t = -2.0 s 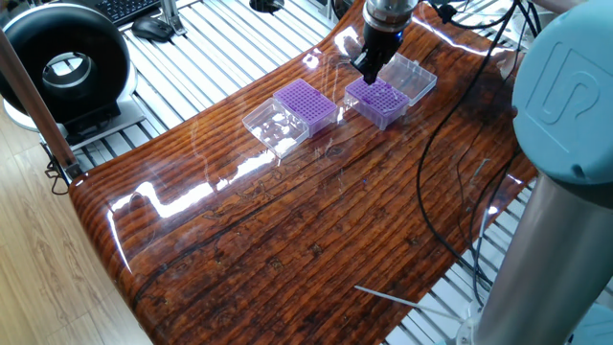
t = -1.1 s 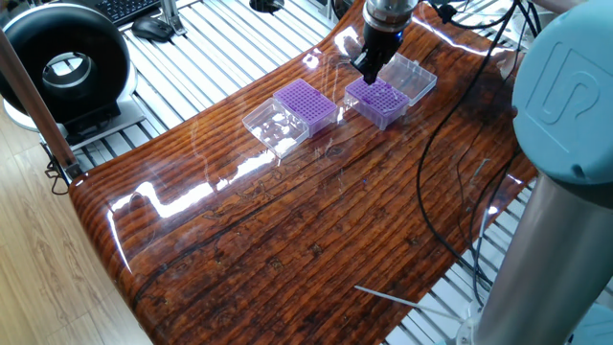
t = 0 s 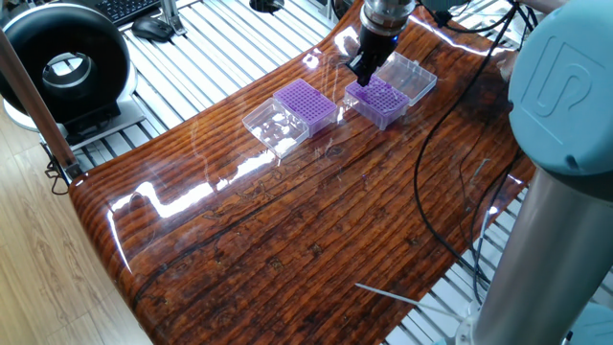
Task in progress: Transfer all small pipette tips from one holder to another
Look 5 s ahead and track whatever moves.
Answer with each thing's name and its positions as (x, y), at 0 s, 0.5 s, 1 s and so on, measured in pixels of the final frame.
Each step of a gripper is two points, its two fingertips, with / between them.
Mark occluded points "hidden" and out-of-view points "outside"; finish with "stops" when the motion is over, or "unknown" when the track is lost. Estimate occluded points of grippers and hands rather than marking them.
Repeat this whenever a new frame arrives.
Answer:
gripper: (360, 87)/(360, 86) (366, 89)/(366, 89) (370, 90)/(371, 90) (372, 91)/(373, 91) (374, 92)/(375, 92) (376, 94)/(376, 93) (377, 91)/(378, 91) (370, 80)/(371, 80) (359, 67)/(359, 67) (345, 59)/(345, 59) (336, 52)/(336, 52)

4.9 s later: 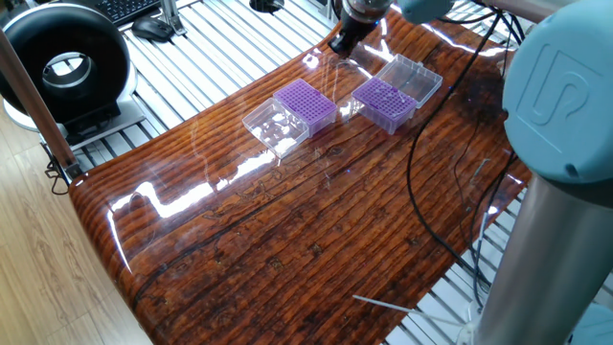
purple pipette tip box with clear lid: (396, 94) (396, 94) (396, 94) (396, 94) (399, 96) (400, 98) (404, 101) stops
gripper: (343, 58)/(343, 57) (335, 51)/(335, 50) (333, 52)/(334, 52) (336, 60)/(337, 59) (342, 67)/(342, 67) (348, 74)/(349, 74) (356, 80)/(357, 80) (363, 85)/(364, 84) (368, 86)/(368, 86) (368, 80)/(369, 80) (373, 75)/(373, 75)

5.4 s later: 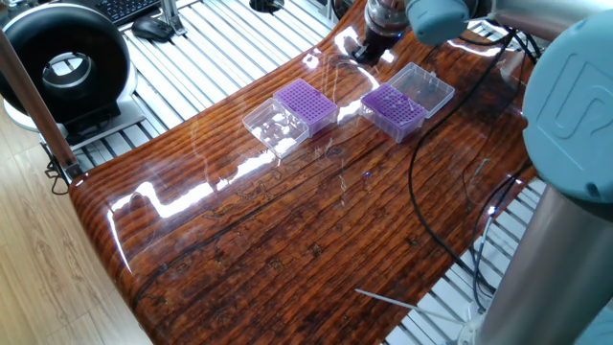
gripper: (359, 66)/(359, 65) (355, 67)/(355, 67) (352, 69)/(352, 69) (336, 65)/(336, 64) (338, 65)/(339, 65) (350, 72)/(350, 71) (358, 77)/(358, 77) (363, 84)/(364, 83) (366, 87)/(366, 87) stops

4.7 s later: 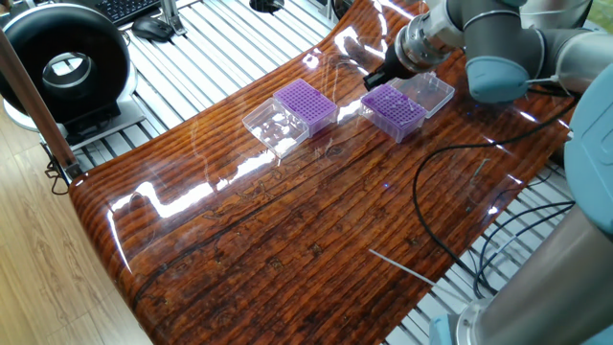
gripper: (367, 88)/(367, 88) (368, 89)/(369, 89) (371, 90)/(371, 90) (371, 88)/(372, 88) (370, 84)/(371, 84) (367, 81)/(367, 80) (362, 78)/(363, 78) (360, 75)/(360, 75) (359, 78)/(360, 78) (358, 82)/(359, 82) (357, 84)/(358, 84)

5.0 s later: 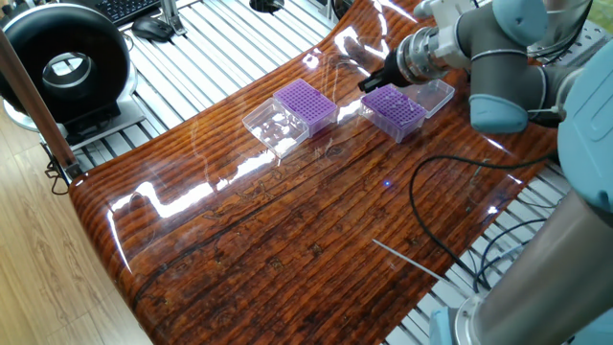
gripper: (357, 85)/(358, 84) (366, 95)/(367, 95) (379, 103)/(380, 102) (383, 86)/(383, 85) (381, 88)/(387, 84) (363, 96)/(370, 93) (356, 98)/(358, 97) (351, 97)/(353, 97) stops

